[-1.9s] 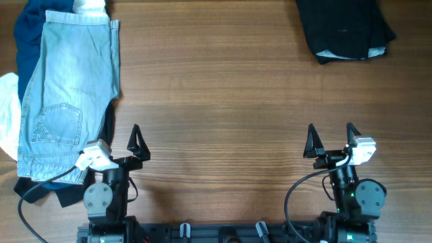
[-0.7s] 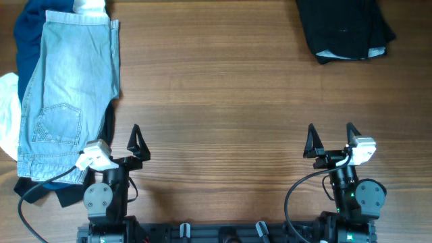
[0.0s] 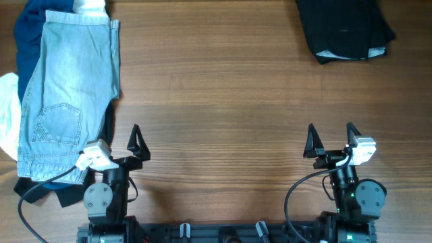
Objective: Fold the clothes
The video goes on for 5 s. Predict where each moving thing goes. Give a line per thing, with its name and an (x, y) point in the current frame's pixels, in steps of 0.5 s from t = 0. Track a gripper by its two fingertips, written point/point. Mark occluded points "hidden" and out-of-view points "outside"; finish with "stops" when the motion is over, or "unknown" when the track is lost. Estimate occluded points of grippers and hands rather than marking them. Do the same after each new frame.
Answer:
robot's left gripper: (103, 133)/(134, 125) (103, 133)/(134, 125) (103, 133)/(134, 125) (103, 133)/(134, 125) (106, 126)/(139, 123) (109, 118)/(143, 115) (111, 80)/(145, 73) (107, 73)/(140, 66) (89, 95)/(117, 86) (95, 97)/(111, 92) (105, 93)/(113, 90)
robot's right gripper: (312, 125)/(346, 123) (312, 125)/(346, 123) (312, 124)/(347, 122) (312, 123)/(348, 120) (305, 118)/(340, 111) (301, 85)/(332, 72) (304, 76)/(333, 76) (295, 75)/(320, 76) (294, 76)/(316, 76) stops

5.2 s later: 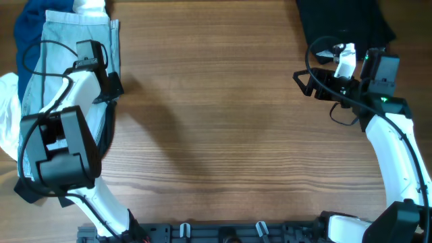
light blue denim shorts: (69, 98) (85, 96) (145, 88) (192, 82) (192, 82) (192, 82) (192, 82) (193, 83) (200, 69) (211, 61) (217, 61)
robot's left gripper: (109, 93)/(110, 93) (112, 84)/(112, 84) (190, 55)/(190, 55) (210, 59)/(229, 64) (137, 69)/(171, 66) (132, 106)/(159, 100) (124, 121)/(147, 117) (142, 120)/(143, 119) (148, 84)/(149, 84) (180, 63)/(181, 64) (183, 64)/(186, 65)
robot's right gripper: (295, 75)/(314, 78) (295, 75)/(314, 78) (295, 75)/(314, 78) (297, 70)/(315, 73) (282, 77)/(301, 78) (279, 80)/(299, 79) stops

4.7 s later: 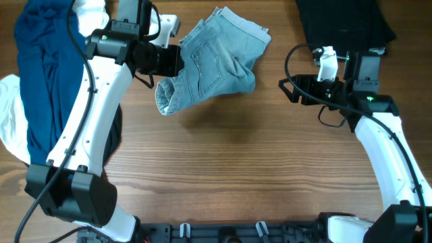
light blue denim shorts: (215, 61) (218, 61) (208, 73) (206, 76) (206, 76) (206, 76) (206, 76) (208, 75) (211, 72) (220, 74) (229, 80)
robot's left gripper: (178, 63)/(182, 64) (186, 65)/(188, 65) (196, 64)/(196, 64) (170, 61)/(183, 62) (140, 103)/(159, 98) (130, 119)/(151, 113) (137, 117)/(149, 113) (148, 115)/(149, 115) (184, 80)/(184, 80) (263, 100)/(276, 107) (236, 82)/(266, 93)
robot's right gripper: (281, 83)/(300, 82) (281, 82)/(300, 82) (281, 82)/(300, 82) (273, 84)/(292, 81) (262, 85)/(283, 81) (264, 85)/(285, 81) (264, 85)/(286, 80) (265, 84)/(287, 80) (281, 72)/(302, 70) (331, 67)/(354, 71) (331, 71)/(354, 77)

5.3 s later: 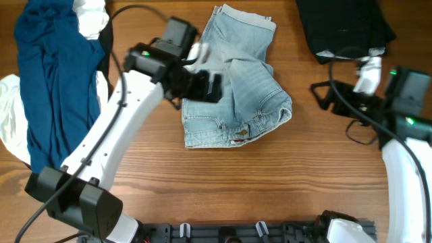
light blue denim shorts: (234, 84) (234, 84) (234, 84) (235, 84) (235, 84) (236, 84) (236, 84) (235, 76) (223, 57) (224, 72) (245, 117)
robot's left gripper: (186, 93)/(219, 96) (172, 137)/(203, 134) (174, 144)/(203, 140) (190, 138)/(211, 137) (203, 139)/(204, 139) (203, 138)/(205, 138) (204, 138)/(205, 138) (202, 139)/(203, 139) (168, 37)/(170, 37) (149, 26)/(151, 27) (139, 99)/(141, 100)
robot's right gripper: (308, 88)/(328, 93) (286, 104)/(310, 106) (275, 102)/(295, 102) (275, 102)/(294, 104) (281, 103)/(288, 104) (276, 106)/(290, 108) (284, 114)/(296, 116) (288, 112)/(288, 112) (310, 41)/(310, 41) (356, 37)/(357, 37) (367, 111)/(368, 111)

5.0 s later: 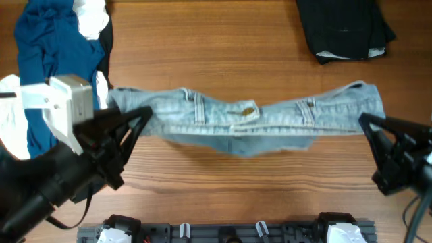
light blue denim shorts: (246, 120) (239, 124) (229, 98) (228, 90) (226, 87) stops
robot's left gripper: (139, 102)/(141, 103) (152, 70)/(154, 70) (174, 35)/(175, 35) (176, 22)/(180, 22) (162, 15)/(190, 10) (156, 61)/(185, 60) (148, 71)/(177, 69) (112, 65)/(142, 57) (134, 43)/(163, 42) (144, 43)/(169, 42) (157, 47)/(171, 46)
robot's right gripper: (368, 113)/(368, 113) (341, 68)/(341, 68) (289, 25)/(290, 25) (267, 20)/(268, 20) (252, 16)/(278, 16) (244, 59)/(271, 61) (219, 69)/(245, 66) (214, 76)/(240, 67) (212, 75)/(239, 66) (211, 73)/(238, 65) (212, 71)/(237, 65)

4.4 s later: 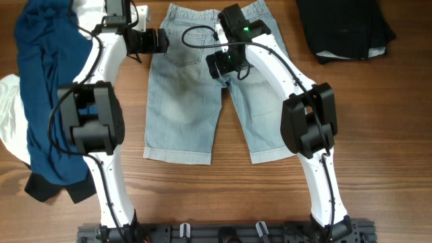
light blue denim shorts: (226, 86) (227, 87) (227, 87) (204, 97) (204, 99) (204, 99) (209, 96) (218, 90) (226, 84) (229, 86) (231, 90)
robot's left gripper: (143, 44)/(169, 43) (154, 47)/(171, 46) (161, 52)/(161, 52) (128, 83)/(128, 83) (116, 100)/(142, 86) (104, 53)/(137, 41) (110, 47)/(144, 37) (111, 44)/(145, 35) (120, 40)/(151, 34) (122, 57)/(146, 50) (139, 53)/(139, 53)
robot's right gripper: (211, 73)/(238, 64) (212, 71)/(237, 65) (218, 66)/(242, 64) (224, 66)/(249, 65) (237, 75)/(262, 73) (237, 83)/(262, 80) (244, 56)/(268, 55) (249, 36)/(270, 35) (258, 39)/(285, 37) (261, 10)/(295, 7) (256, 26)/(288, 24)

